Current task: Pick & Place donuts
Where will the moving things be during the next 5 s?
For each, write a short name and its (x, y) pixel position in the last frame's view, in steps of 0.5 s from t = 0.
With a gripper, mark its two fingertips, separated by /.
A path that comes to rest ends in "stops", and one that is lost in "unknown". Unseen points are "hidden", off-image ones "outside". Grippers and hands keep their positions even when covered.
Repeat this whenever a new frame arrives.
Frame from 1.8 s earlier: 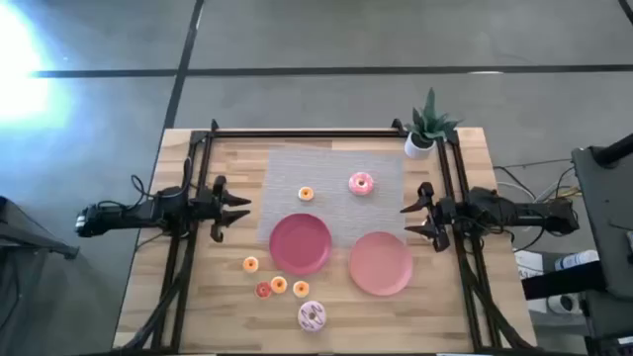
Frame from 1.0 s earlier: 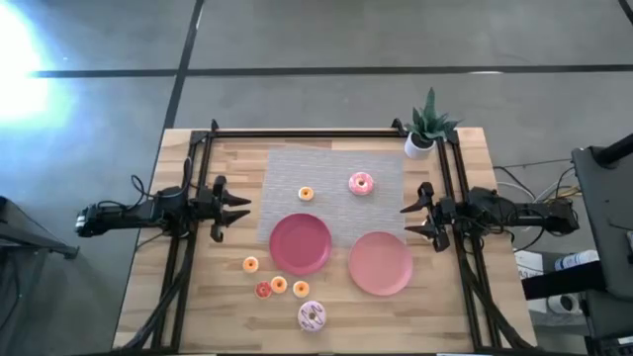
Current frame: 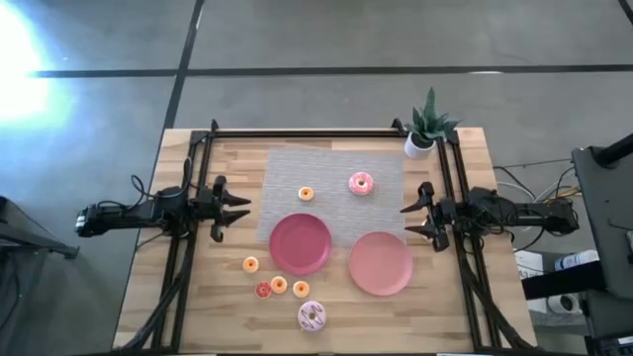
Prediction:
robot's right gripper: (404, 228)/(400, 213) (404, 228)/(400, 213) (404, 220)/(401, 207) (414, 173)/(411, 170) (398, 184)/(395, 183) (406, 211)/(415, 203) (420, 230)/(425, 219) (424, 237)/(432, 228) (424, 241)/(433, 233) (424, 237)/(430, 230) (411, 224)/(411, 224)

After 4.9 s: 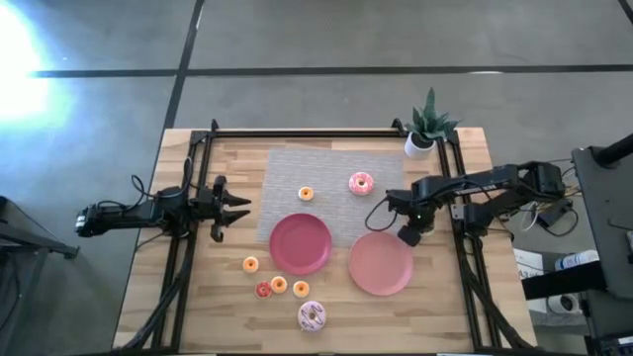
chocolate donut: (423, 222) hidden hidden hidden (391, 264) stops
pink frosted donut: (361, 183) (361, 183) (361, 183) (361, 183) (361, 183) (361, 183) (361, 183) (361, 183) (361, 184) (364, 197) (368, 219)
robot's right gripper: (418, 229)/(418, 229) (397, 245)/(397, 245) (398, 262)/(397, 261) (397, 269)/(394, 263) (402, 268)/(396, 254) (375, 206)/(379, 194) (364, 182)/(370, 172) (363, 185)/(368, 175) (361, 188)/(365, 181) (364, 178)/(365, 178) (378, 232)/(378, 231)

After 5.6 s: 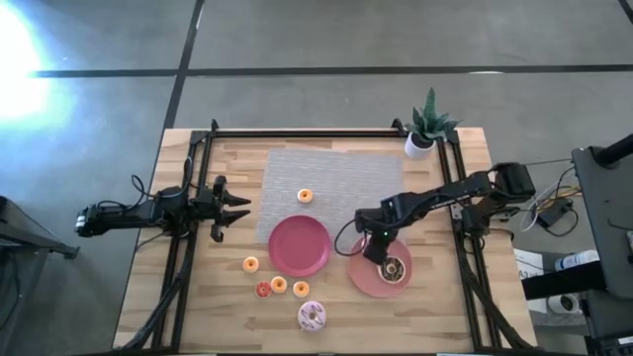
robot's left gripper: (251, 204)/(251, 211) (251, 204)/(251, 211) (251, 204)/(251, 211) (250, 201)/(251, 209) (247, 199)/(245, 200) (248, 193)/(246, 192) (262, 205)/(262, 207) (277, 261)/(276, 269) (298, 303)/(294, 311) (310, 314)/(307, 322) (315, 294)/(317, 308)
robot's right gripper: (376, 246)/(377, 244) (379, 245)/(383, 235) (347, 219)/(353, 209) (346, 232)/(350, 221) (352, 240)/(357, 229) (375, 236)/(381, 225) (393, 239)/(400, 230) (395, 245)/(400, 234) (398, 251)/(402, 239) (407, 257)/(409, 244) (408, 257)/(411, 244)

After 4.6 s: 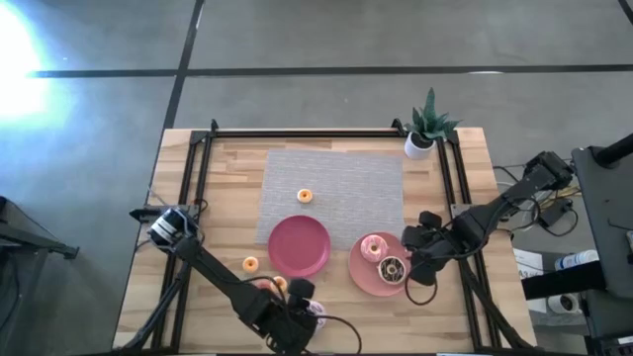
purple striped donut: (312, 315) (312, 315) (312, 315) (312, 315) (317, 310) (344, 291) (372, 271) (368, 268) (369, 265) (369, 256) (364, 254)
robot's left gripper: (311, 314)/(308, 323) (313, 297)/(316, 311) (313, 323)/(308, 336) (311, 322)/(307, 335) (313, 321)/(312, 325) (336, 288)/(336, 289) (369, 276)/(369, 276) (367, 274)/(366, 276) (369, 267)/(369, 275) (367, 254)/(367, 263) (360, 252)/(362, 262)
robot's right gripper: (407, 258)/(410, 245) (407, 256)/(410, 244) (407, 255)/(410, 243) (407, 256)/(410, 243) (407, 257)/(410, 245) (412, 252)/(415, 239) (417, 247)/(422, 234) (416, 245)/(422, 232) (416, 245)/(422, 232) (413, 250)/(417, 238) (402, 265)/(406, 253)

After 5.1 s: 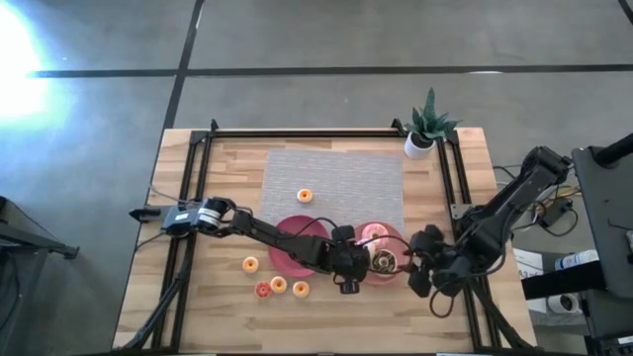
robot's left gripper: (361, 252)/(362, 262) (361, 250)/(363, 264) (350, 231)/(354, 244) (310, 178)/(319, 187) (293, 191)/(297, 199) (304, 193)/(303, 201) (306, 193)/(306, 200) (305, 191)/(306, 203) (309, 195)/(309, 204) (307, 196)/(307, 203) (306, 193)/(306, 193)
robot's right gripper: (399, 266)/(403, 255) (388, 259)/(394, 252) (388, 259)/(394, 251) (384, 252)/(389, 243) (373, 232)/(378, 224) (370, 219)/(377, 213) stops

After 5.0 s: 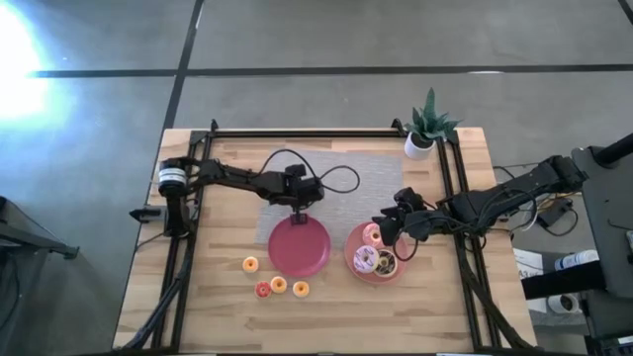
small orange donut: hidden (319, 220) (316, 236) (317, 237) (319, 238) (321, 240) (323, 242) (321, 244) (315, 248) hidden (310, 252)
robot's left gripper: (306, 193)/(306, 193) (318, 221)/(318, 221) (318, 236)/(318, 236) (319, 236)/(319, 236) (319, 238)/(319, 238) (317, 240)/(317, 240) (312, 222)/(315, 229) (289, 208)/(295, 217) (283, 215)/(288, 225) (274, 213)/(280, 223) (261, 223)/(266, 232)
robot's right gripper: (373, 218)/(380, 212) (359, 233)/(361, 219) (339, 236)/(338, 221) (323, 244)/(320, 229) (322, 245)/(319, 231) (320, 242)/(319, 238) (325, 243)/(325, 242) (321, 244)/(322, 243) (311, 257)/(311, 256) (312, 259)/(314, 256) (320, 247)/(324, 236)

